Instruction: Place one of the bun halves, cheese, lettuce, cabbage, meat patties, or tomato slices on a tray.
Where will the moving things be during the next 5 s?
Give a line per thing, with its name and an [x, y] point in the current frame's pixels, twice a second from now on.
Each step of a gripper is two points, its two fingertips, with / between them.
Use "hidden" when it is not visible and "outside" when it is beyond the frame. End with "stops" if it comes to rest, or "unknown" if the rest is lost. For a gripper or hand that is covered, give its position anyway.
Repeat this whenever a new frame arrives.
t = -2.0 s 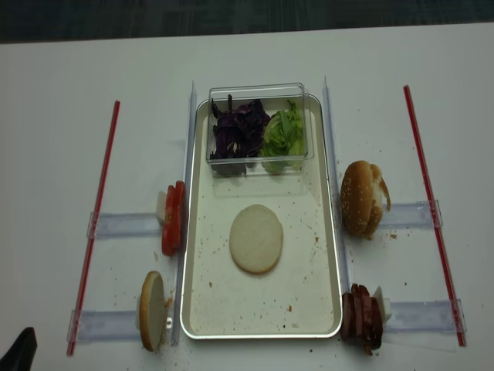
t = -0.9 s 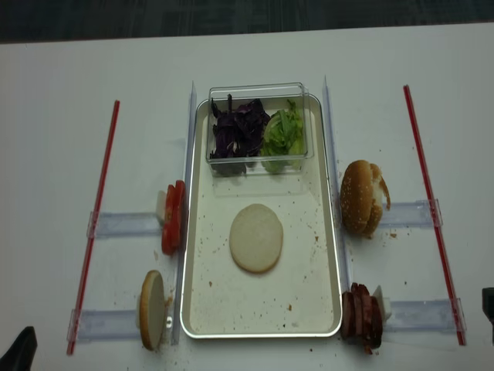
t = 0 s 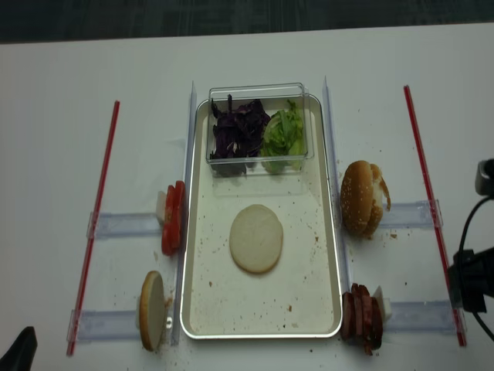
green lettuce leaf: [288, 127] [288, 127] [288, 127] [288, 127] [288, 127] [288, 127] [288, 127] [288, 128] [288, 132] [287, 134] [286, 112]
right gripper: [455, 305]/[492, 303] [417, 180]/[476, 177] [404, 149]/[460, 148] [391, 119]/[444, 118] [340, 123]/[389, 114] [280, 142]/[325, 122] [271, 139]/[308, 122] [271, 138]/[298, 124] [278, 141]/[291, 134] [282, 141]/[287, 138] [283, 107]/[287, 105]

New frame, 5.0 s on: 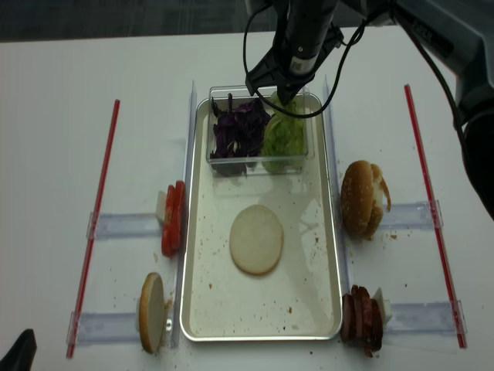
green lettuce leaf: [286, 111] [293, 120] [314, 186] [280, 201] [262, 245] [261, 249] [259, 248] [258, 246] [257, 241] stops
right gripper: [283, 104]/[287, 102] [291, 112]/[295, 110] [310, 175]/[314, 172] [275, 192]/[280, 189] [255, 236]/[260, 233] [254, 240]/[259, 237] [249, 242]/[260, 233] [237, 250]/[273, 219] [224, 228]/[265, 193] [251, 162]/[297, 134] [340, 86]/[392, 73]

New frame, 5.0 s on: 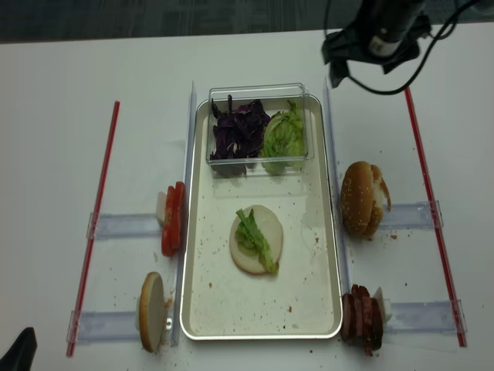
right gripper: [334, 87]/[386, 73] [402, 73]/[458, 71] [406, 130]/[461, 131] [429, 229]/[487, 229] [453, 281]/[492, 281] [469, 284]/[492, 286] outside outside outside outside outside

